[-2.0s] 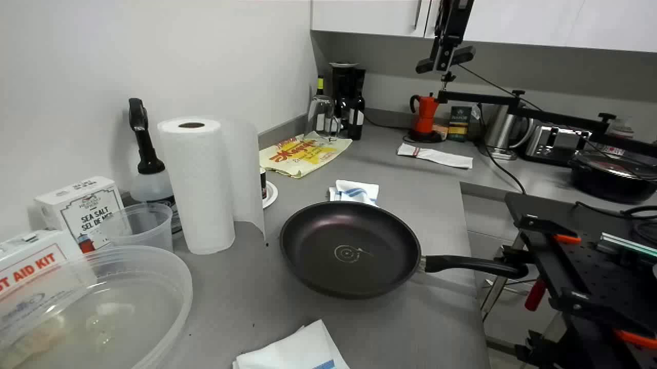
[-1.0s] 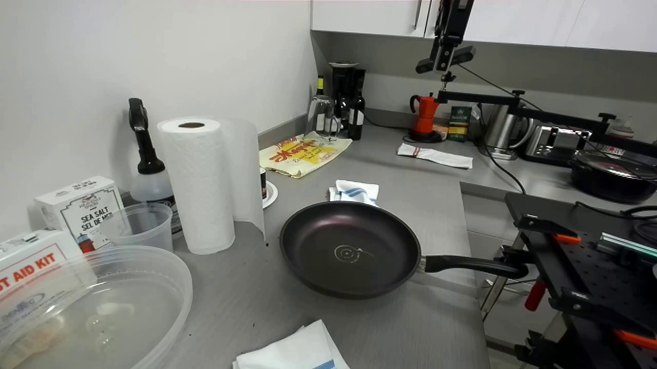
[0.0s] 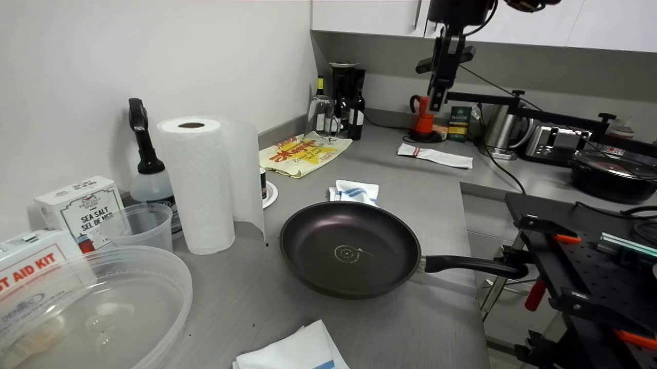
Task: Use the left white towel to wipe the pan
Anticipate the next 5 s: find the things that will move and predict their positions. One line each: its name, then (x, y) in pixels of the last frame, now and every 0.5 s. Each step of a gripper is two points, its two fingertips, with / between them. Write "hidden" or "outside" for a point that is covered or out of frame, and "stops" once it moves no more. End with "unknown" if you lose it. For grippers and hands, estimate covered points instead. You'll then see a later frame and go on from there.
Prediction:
white towel with blue stripes: (294, 363) (294, 363) (294, 363) (294, 363) (294, 363) (294, 363) (293, 364) (291, 367) (290, 365) (286, 319) (280, 244)
gripper: (430, 96)/(430, 113) (436, 174)/(442, 206) (414, 266)/(413, 321) (347, 321)/outside (322, 339)/outside (320, 357)/outside outside outside outside (291, 326)/(288, 332) (283, 231)/(280, 234)

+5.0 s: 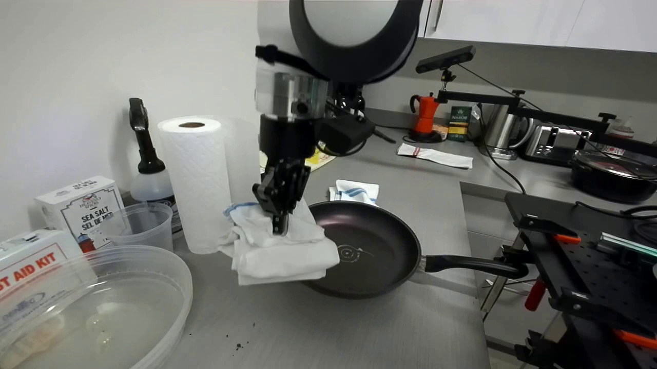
white towel with blue stripes: (280, 244) (319, 208) (353, 223) (358, 258) (351, 268) (340, 270) (343, 267) (348, 255) (352, 232) (343, 209) (334, 186)
gripper: (283, 231)/(280, 234) (323, 193)/(321, 195) (355, 211)/(353, 213) (362, 249)/(359, 251) (349, 267)/(346, 270) (340, 271)/(338, 273) (344, 270)/(341, 272) (350, 258)/(348, 261) (356, 226)/(354, 229) (347, 209)/(345, 212) (332, 178)/(330, 181)

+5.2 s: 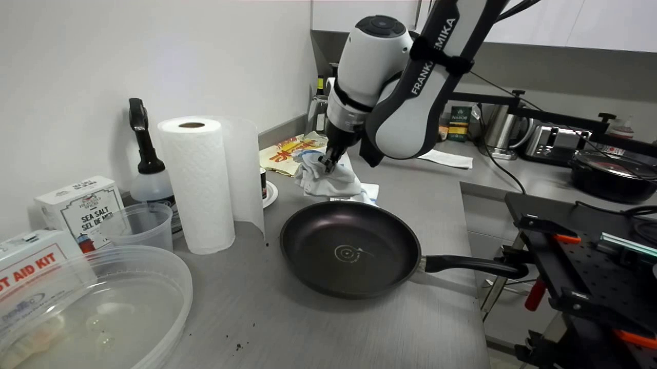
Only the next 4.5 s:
white towel with blue stripes: (331, 176) (319, 224) (308, 271) (327, 310) (349, 348) (356, 368) (344, 368) (332, 368) (326, 368) (326, 368)
gripper: (329, 169)/(327, 171) (311, 176)/(308, 179) (310, 242)/(306, 246) (352, 323)/(350, 331) (377, 365)/outside outside outside (331, 350)/outside (370, 291)/(370, 345) (384, 206)/(385, 239)

